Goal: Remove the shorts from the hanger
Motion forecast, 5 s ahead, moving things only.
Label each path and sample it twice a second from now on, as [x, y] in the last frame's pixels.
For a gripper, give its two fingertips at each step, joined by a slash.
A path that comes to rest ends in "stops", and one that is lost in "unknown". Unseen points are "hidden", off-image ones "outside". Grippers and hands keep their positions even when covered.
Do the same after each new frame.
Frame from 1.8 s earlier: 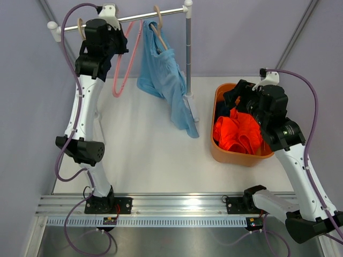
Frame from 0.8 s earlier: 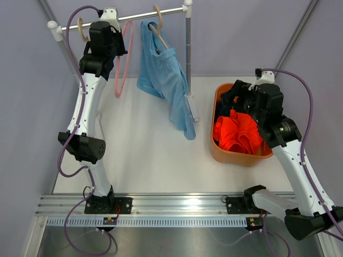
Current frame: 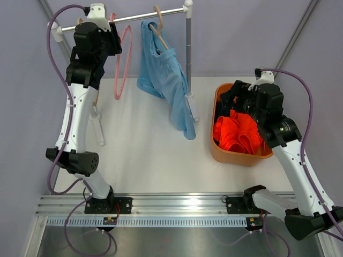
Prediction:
light blue shorts: [166, 79] [166, 79] [166, 79] [166, 79] [166, 80] [164, 84] [164, 85] [164, 86] [160, 85] [153, 91] [145, 104]
beige hanger: [162, 52] [162, 52] [162, 52] [162, 52] [162, 52] [161, 52] [161, 52] [159, 53] [155, 50] [150, 56] [147, 71]
robot's left gripper: [110, 39]/[119, 39] [129, 36]/[142, 37] [156, 39]/[169, 39] [151, 34]/[163, 32] [153, 36]/[163, 34] [157, 35]/[159, 34] [158, 35]/[161, 34] [159, 35]/[159, 35] [156, 32]/[156, 32] [153, 35]/[153, 35] [152, 50]/[152, 50]
robot's right gripper: [221, 95]/[237, 98] [222, 96]/[237, 99] [225, 99]/[240, 102] [227, 101]/[243, 103] [227, 101]/[243, 104] [227, 102]/[243, 104] [226, 103]/[243, 105] [226, 103]/[242, 105] [226, 103]/[242, 105] [226, 103]/[242, 105] [219, 101]/[233, 103]

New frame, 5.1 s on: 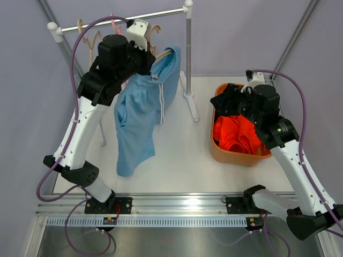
light blue shorts: [143, 108] [145, 126] [142, 133] [145, 134] [148, 134] [147, 135] [146, 134] [146, 136] [148, 139] [153, 141] [164, 145]
beige hanger: [147, 76] [153, 102] [147, 109] [152, 111] [152, 111] [149, 111] [147, 111] [149, 109] [153, 105] [160, 87] [162, 69]
robot's left gripper: [154, 58]/[154, 58] [161, 89]/[161, 89] [157, 95]/[157, 95] [158, 100]/[158, 101] [158, 102]/[158, 102] [155, 102]/[155, 102] [153, 103]/[153, 103] [153, 100]/[153, 100] [154, 98]/[154, 98] [158, 79]/[158, 79] [161, 60]/[161, 60]
robot's right gripper: [211, 100]/[225, 101] [187, 91]/[200, 91] [175, 93]/[186, 92] [187, 89]/[187, 89] [198, 84]/[198, 84] [197, 87]/[197, 87] [194, 88]/[194, 88] [192, 91]/[192, 91] [189, 97]/[189, 97] [179, 106]/[179, 106] [177, 113]/[177, 113]

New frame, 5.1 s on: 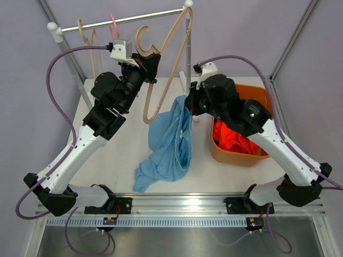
light blue shorts: [168, 147] [247, 86] [256, 90] [234, 110] [227, 119] stops
beige hanger: [162, 64] [156, 65] [155, 70] [149, 82] [151, 78] [154, 65] [148, 53] stops
robot's left gripper: [159, 54]/[159, 54] [151, 56]/[151, 56] [151, 59]/[151, 59] [144, 68]/[144, 68] [151, 66]/[151, 66] [159, 48]/[159, 48] [143, 30]/[143, 30] [149, 32]/[149, 32] [148, 33]/[148, 33] stops
robot's right gripper: [185, 101]/[185, 101] [287, 15]/[287, 15] [285, 9]/[285, 9] [245, 83]/[249, 85] [234, 106]/[246, 110] [237, 103]/[251, 107] [237, 102]/[251, 105] [235, 101]/[250, 104] stops

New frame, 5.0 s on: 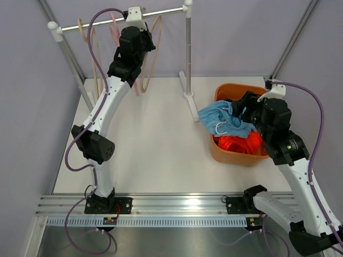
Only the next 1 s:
robot's left gripper: [147, 35]/[149, 35] [145, 33]/[151, 33] [147, 37]/[159, 36]

